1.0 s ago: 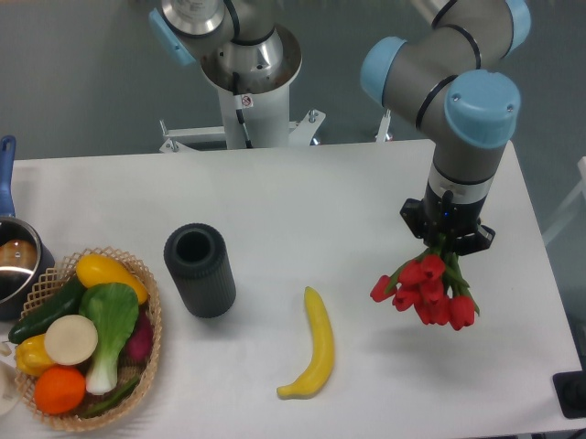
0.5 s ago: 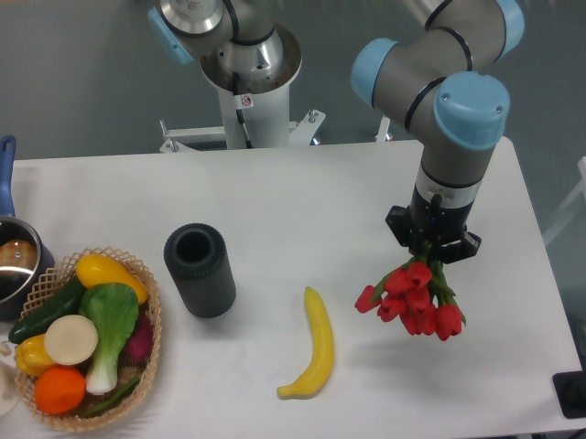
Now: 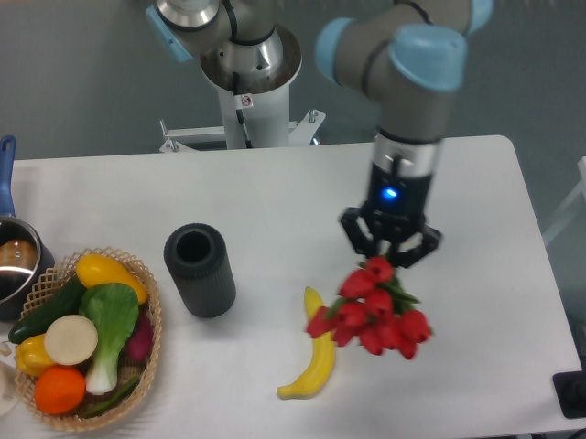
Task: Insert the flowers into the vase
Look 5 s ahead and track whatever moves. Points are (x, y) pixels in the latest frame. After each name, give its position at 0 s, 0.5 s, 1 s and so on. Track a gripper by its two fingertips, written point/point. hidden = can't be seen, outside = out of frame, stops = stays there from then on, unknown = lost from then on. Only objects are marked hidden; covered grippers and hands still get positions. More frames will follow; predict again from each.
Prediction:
red tulip bouquet: (373, 304) (270, 270) (182, 241) (134, 227) (136, 238) (144, 258) (127, 276) (119, 274) (119, 251) (140, 218) (157, 198)
dark grey cylindrical vase: (200, 271) (200, 271) (200, 271) (200, 271) (200, 271) (200, 271) (196, 268) (187, 262) (186, 260) (188, 253) (188, 253)
gripper: (378, 285)/(378, 284) (277, 253)/(276, 253) (198, 243)/(198, 243) (149, 222)/(149, 222) (158, 238)/(158, 238) (168, 252)/(168, 252) (148, 279)/(143, 274) (147, 265)/(138, 254) (159, 261)/(135, 232) (195, 236)/(153, 194) (238, 225)/(192, 194)

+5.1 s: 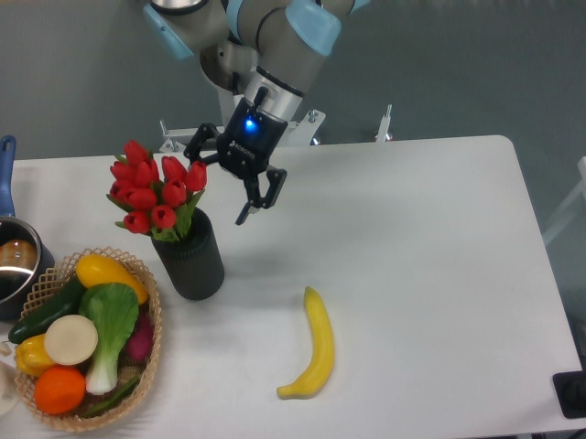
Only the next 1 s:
gripper: (243, 222)/(197, 193) (289, 202)/(237, 181) (415, 202)/(362, 194)

